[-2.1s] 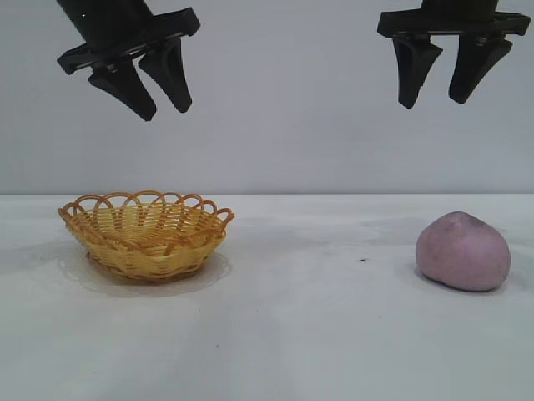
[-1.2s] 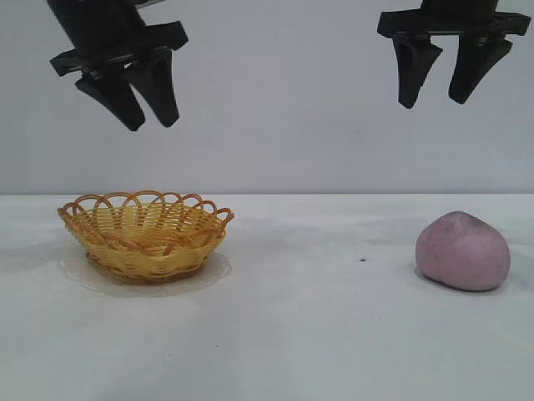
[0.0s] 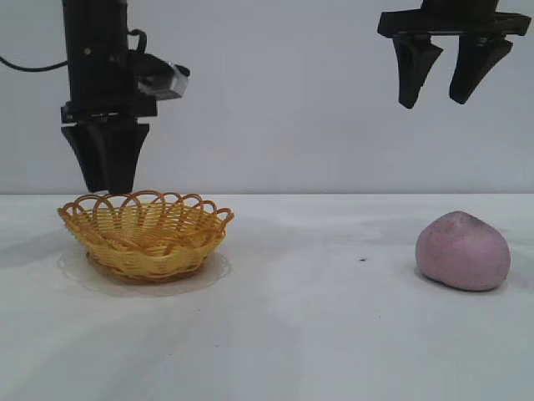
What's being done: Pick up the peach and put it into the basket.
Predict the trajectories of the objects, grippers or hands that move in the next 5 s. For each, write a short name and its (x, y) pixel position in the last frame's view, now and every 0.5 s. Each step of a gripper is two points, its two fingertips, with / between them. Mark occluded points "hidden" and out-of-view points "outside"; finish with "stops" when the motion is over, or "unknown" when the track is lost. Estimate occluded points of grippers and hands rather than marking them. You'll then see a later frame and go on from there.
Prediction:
yellow wicker basket: (146, 237) (142, 210) (194, 194) (232, 191) (275, 212) (270, 236) stops
left gripper: (98, 191)/(121, 194) (103, 223)/(116, 224) (132, 190)/(143, 188) (150, 182)/(162, 178) (177, 218)/(189, 208) (174, 248)/(189, 233) (155, 249)/(194, 222) (117, 230)/(199, 198) outside outside outside

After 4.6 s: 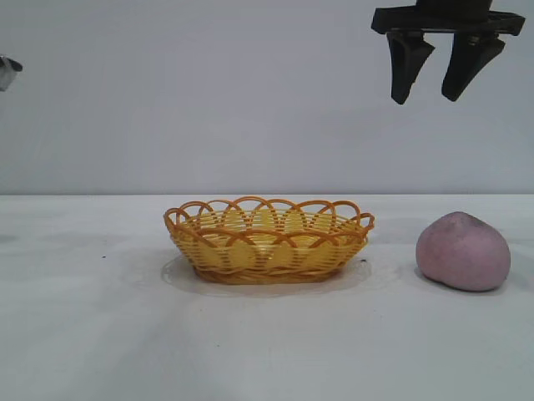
right gripper: (399, 103)/(451, 99) (398, 102)/(450, 98) (397, 101)/(449, 98) (397, 101)/(449, 98) (400, 103)/(452, 100) (404, 105)/(455, 101) (413, 111)/(465, 108) (425, 120)/(481, 119) (427, 165)/(489, 165) (423, 214)/(485, 211) (432, 222)/(484, 217)

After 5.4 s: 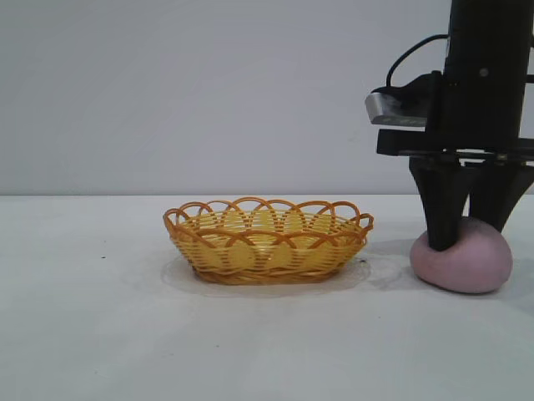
pink peach: (461, 256) (460, 216) (361, 125) (315, 182) (279, 226) stops
right gripper: (442, 249)/(486, 240) (444, 208)/(470, 195) (347, 116)/(373, 100) (298, 174)/(327, 161) (259, 208)/(297, 199) (286, 171)/(340, 170) (404, 147)/(448, 145) (506, 145)/(532, 144) outside outside outside

